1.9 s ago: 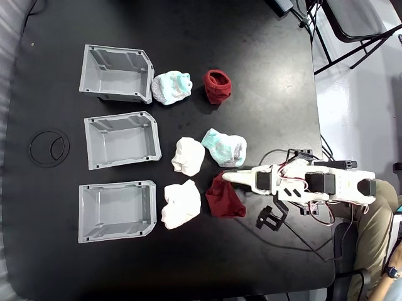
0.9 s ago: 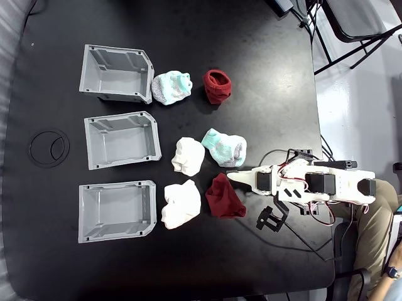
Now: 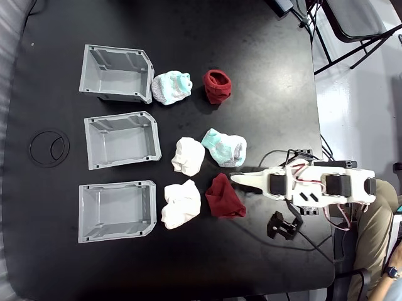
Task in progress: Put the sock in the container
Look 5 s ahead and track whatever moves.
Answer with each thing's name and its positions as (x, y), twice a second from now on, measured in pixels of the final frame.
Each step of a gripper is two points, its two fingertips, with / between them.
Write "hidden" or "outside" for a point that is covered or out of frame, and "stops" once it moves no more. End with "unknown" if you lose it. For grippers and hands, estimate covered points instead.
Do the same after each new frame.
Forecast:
gripper: (232, 177)/(232, 177) (240, 182)/(240, 182) (240, 182)/(240, 182) (240, 182)/(240, 182) (240, 182)/(240, 182) (239, 182)/(239, 182) (237, 181)/(237, 181) (232, 187)/(232, 187) (231, 198)/(231, 198) (235, 215)/(234, 216) (235, 216)/(235, 217)

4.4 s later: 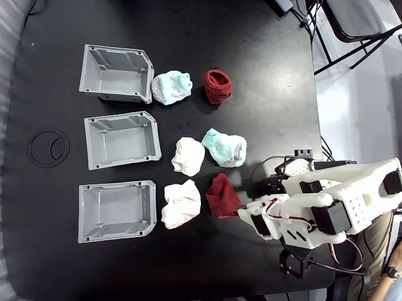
gripper: (234, 213)/(234, 213) (235, 216)/(235, 217) (235, 216)/(234, 216) (231, 197)/(230, 197) (228, 200)/(227, 200) (228, 203)/(228, 203) (228, 203)/(225, 206) (230, 202)/(214, 217) (232, 198)/(215, 211) (231, 198)/(213, 211) (233, 196)/(216, 208)

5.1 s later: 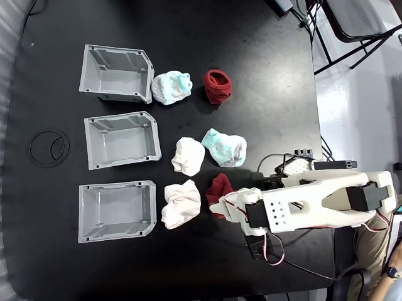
dark red sock: (224, 198) (224, 198) (233, 193) (226, 194) (214, 197) (189, 201) (157, 205) (112, 198) (97, 210) (102, 216) (106, 216)
gripper: (232, 197)/(214, 208) (229, 196)/(213, 208) (229, 196)/(223, 200) (228, 197)/(227, 198) (205, 203)/(204, 204) (189, 207)/(188, 208) (155, 212)/(154, 213) (107, 201)/(106, 202) (98, 216)/(94, 220) (101, 229)/(100, 230) (105, 223)/(104, 224)

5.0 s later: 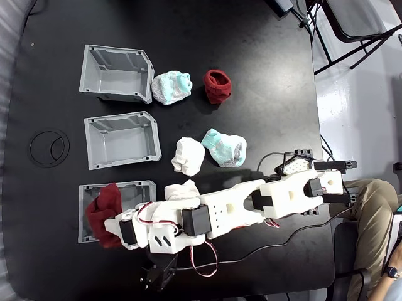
dark red sock: (106, 216) (102, 216) (102, 209) (114, 208) stops
gripper: (105, 223)/(104, 224) (104, 223)/(96, 230) (104, 215)/(93, 225) (109, 214)/(92, 228) (134, 211)/(133, 211) (159, 212)/(159, 212) (205, 205)/(205, 205) (232, 197)/(232, 197) (228, 185)/(228, 185) (226, 185)/(226, 185) (222, 185)/(222, 185)

